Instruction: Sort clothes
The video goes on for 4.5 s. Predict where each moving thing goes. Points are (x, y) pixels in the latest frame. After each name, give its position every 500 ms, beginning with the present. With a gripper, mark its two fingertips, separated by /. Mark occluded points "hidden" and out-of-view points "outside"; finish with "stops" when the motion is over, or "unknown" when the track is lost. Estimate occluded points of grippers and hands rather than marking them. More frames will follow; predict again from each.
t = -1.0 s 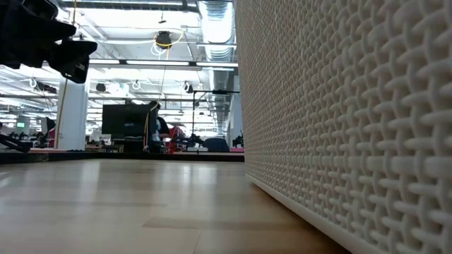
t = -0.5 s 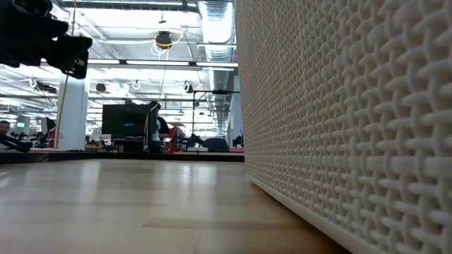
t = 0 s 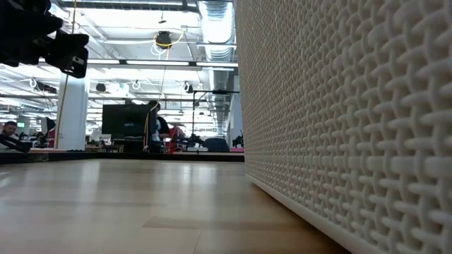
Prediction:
robot's left gripper: (85, 43)/(62, 30) (90, 47)/(70, 35) (90, 49)/(69, 38) stops

